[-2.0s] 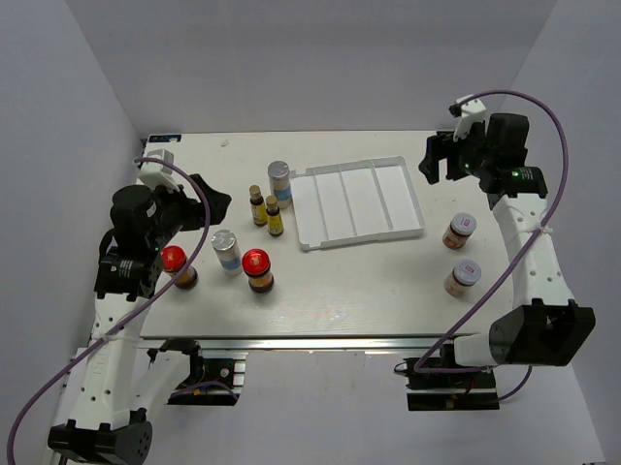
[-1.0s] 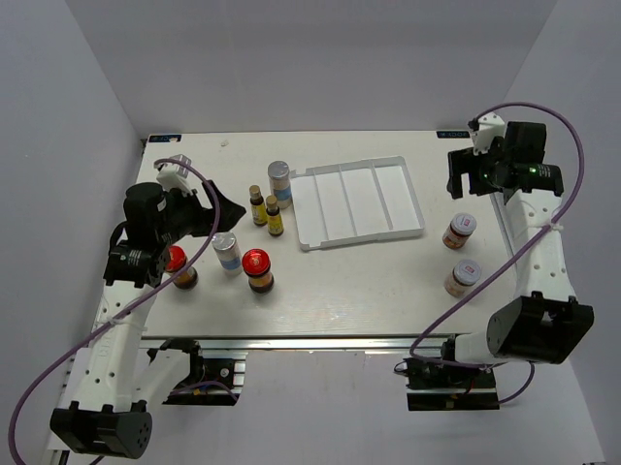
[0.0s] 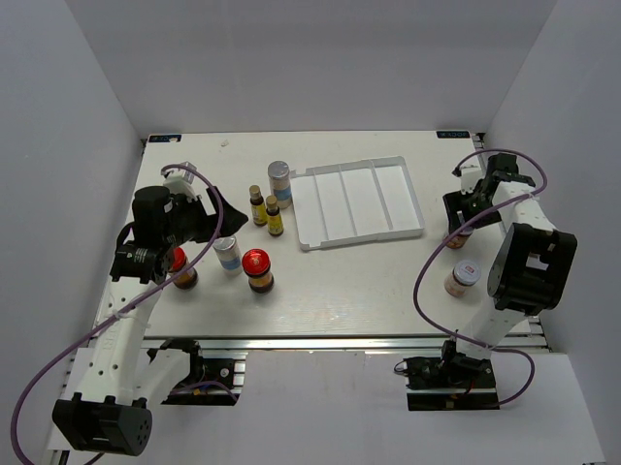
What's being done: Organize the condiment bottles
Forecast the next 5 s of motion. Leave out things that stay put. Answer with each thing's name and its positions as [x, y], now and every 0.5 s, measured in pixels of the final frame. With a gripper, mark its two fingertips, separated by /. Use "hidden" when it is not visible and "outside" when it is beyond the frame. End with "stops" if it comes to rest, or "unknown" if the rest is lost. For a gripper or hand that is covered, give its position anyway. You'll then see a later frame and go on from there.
white-lidded dark spice jar: [459, 231] [453, 212] [427, 185] [398, 180] [399, 189] stops
white-lidded light spice jar: [462, 278] [462, 278] [462, 278] [462, 278] [462, 278] [462, 278] [462, 278] [463, 278] [459, 258] [441, 219] [412, 208]
robot's left gripper: [220, 221]/[246, 217] [221, 224]/[246, 218] [221, 221]/[247, 214] [221, 219]/[248, 213] [243, 218]/[271, 215] [243, 213]/[273, 211] [243, 212]/[274, 213] [244, 213]/[274, 213] [244, 218]/[274, 217] [246, 221]/[276, 219] [256, 227]/[286, 225]
robot's right gripper: [451, 233]/[475, 227] [452, 230]/[473, 224] [421, 187]/[439, 177] [392, 187]/[408, 179] [391, 188]/[411, 175] [440, 186]/[467, 173] [446, 265]/[473, 254] [450, 280]/[476, 270] [452, 277]/[472, 268] [432, 212]/[449, 204] [399, 196]/[414, 187]

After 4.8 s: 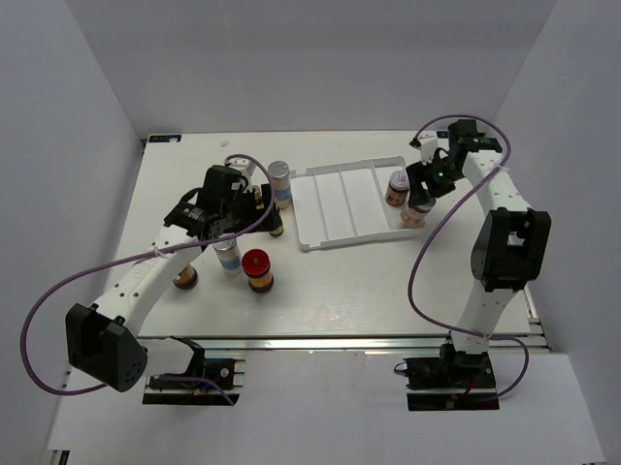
small yellow-label bottle: [274, 216] [274, 216] [274, 216] [274, 216] [274, 216] [274, 216] [275, 216] [277, 216] [319, 182] [345, 183] [368, 187]
robot's left gripper: [251, 224]/[281, 222] [260, 226]/[291, 225] [259, 224]/[291, 223] [256, 218]/[287, 218] [257, 205]/[285, 206] [266, 197]/[286, 199] [267, 200]/[282, 202] [270, 202]/[281, 203] [314, 160]/[325, 162] [347, 163]/[357, 165] [364, 170]/[374, 173]
robot's right gripper: [410, 205]/[426, 197] [394, 201]/[410, 190] [396, 204]/[415, 191] [401, 201]/[416, 183] [389, 205]/[396, 196] [388, 209]/[397, 199] [389, 207]/[398, 197] [390, 208]/[399, 198] [393, 211]/[401, 203] [395, 211]/[404, 203] [393, 217]/[405, 207]

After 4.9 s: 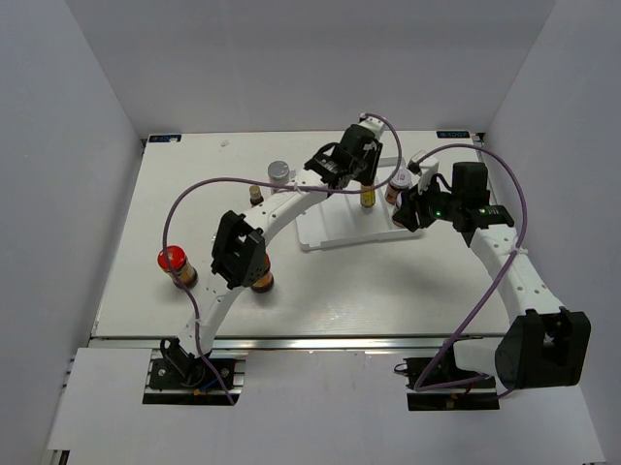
small yellow-label bottle: [258, 205] [258, 205] [258, 205] [258, 205] [258, 205] [258, 205] [258, 205] [260, 207] [305, 213] [365, 217] [379, 212]
robot's left gripper: [363, 168]/[374, 171] [359, 171]/[377, 178] [356, 162]/[381, 171] [291, 133]/[324, 136] [211, 191]/[247, 183] [197, 207]/[232, 195] [195, 211]/[231, 199] [193, 216]/[228, 204] [200, 227]/[236, 217] [218, 223]/[253, 216] [225, 222]/[260, 216]
robot's right gripper: [393, 216]/[405, 206] [393, 220]/[410, 207] [391, 227]/[406, 209] [351, 233]/[362, 213] [272, 219]/[287, 201] [252, 203]/[269, 189] [245, 193]/[256, 185] [247, 192]/[254, 186] [296, 165]/[303, 158] [361, 198]/[369, 192] [372, 189]/[380, 184]

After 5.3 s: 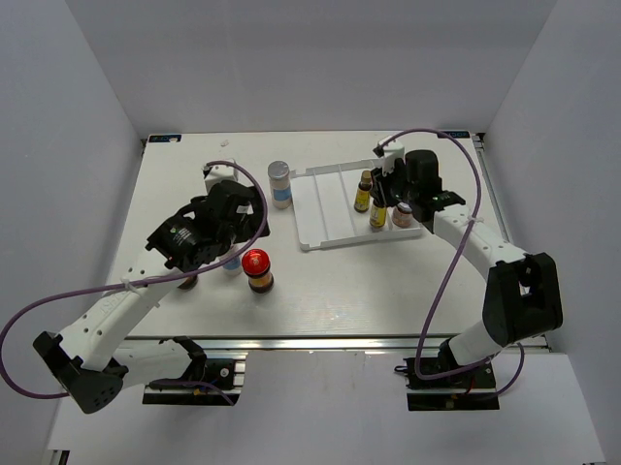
red-lidded sauce jar: [258, 270] [258, 270] [258, 270] [258, 270] [258, 270] [255, 272] [256, 272] [302, 234] [324, 179] [329, 168] [329, 173]
robot's left gripper: [226, 226]/[262, 220] [233, 227]/[269, 222] [236, 225]/[272, 221] [226, 215]/[262, 208] [209, 222]/[246, 212] [203, 230]/[239, 219] [197, 234]/[234, 222] [196, 238]/[232, 226] [205, 241]/[241, 230] [205, 246]/[241, 234] [204, 249]/[240, 238]
robot's right gripper: [372, 191]/[380, 186] [369, 194]/[381, 188] [375, 194]/[392, 179] [311, 267]/[308, 234] [273, 283]/[271, 253] [251, 284]/[250, 255] [250, 282]/[250, 257] [297, 236]/[304, 213] [311, 182]/[326, 166] [321, 168]/[337, 154] [316, 168]/[334, 152]

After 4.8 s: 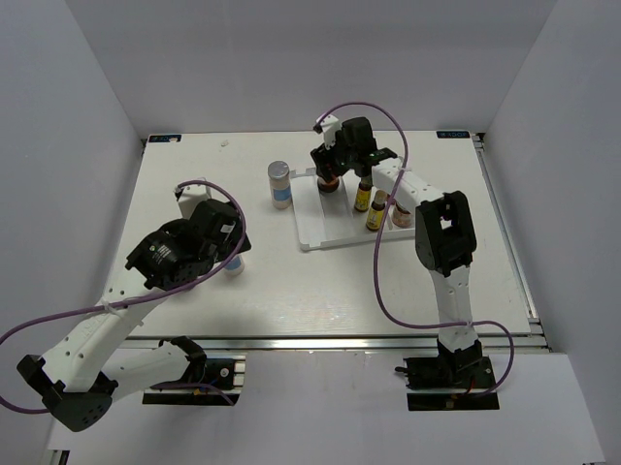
red-lidded sauce jar: [179, 267] [179, 267] [179, 267] [179, 267] [179, 267] [177, 256] [176, 226] [216, 185] [284, 199] [321, 196] [334, 197]
robot's left gripper: [205, 248]/[241, 237] [199, 247]/[235, 233] [169, 230]/[192, 213] [159, 270]/[184, 244] [163, 279]/[186, 255] [164, 271]/[183, 251] [160, 232]/[178, 212] [200, 191]/[222, 176] [264, 201]/[291, 195] [307, 195]/[332, 193] [320, 190]/[345, 189]
robot's right gripper: [319, 172]/[334, 158] [317, 163]/[335, 145] [329, 135]/[334, 126] [324, 181]/[336, 161] [326, 184]/[339, 165] [329, 184]/[342, 165] [332, 185]/[341, 170] [341, 177]/[342, 174] [359, 166]/[361, 164] [371, 173]/[374, 171] [377, 172]/[380, 169]

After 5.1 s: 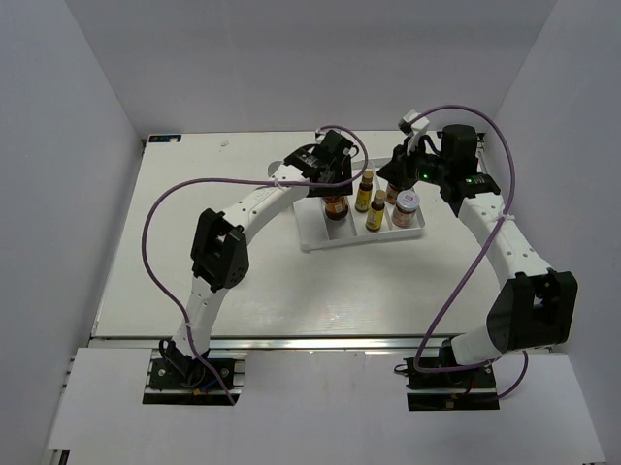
silver-capped blue-label shaker: [279, 184] [279, 184] [279, 184] [279, 184] [279, 184] [279, 184] [279, 181] [290, 167] [301, 180] [304, 187] [304, 188]
robot's left gripper: [321, 194]/[345, 192] [324, 194]/[352, 194] [309, 163]/[339, 161] [210, 195]/[243, 184] [197, 227]/[229, 212] [199, 233]/[231, 218] [202, 240]/[235, 226] [205, 244]/[237, 230] [202, 248]/[235, 234] [201, 255]/[236, 242] [203, 257]/[238, 246]
robot's right gripper: [378, 172]/[381, 169] [373, 179]/[385, 169] [369, 170]/[381, 156] [290, 170]/[307, 151] [276, 188]/[295, 171] [271, 189]/[286, 175] [271, 188]/[283, 175] [283, 164]/[297, 150] [295, 180]/[308, 167] [293, 188]/[310, 170] [289, 176]/[305, 154]

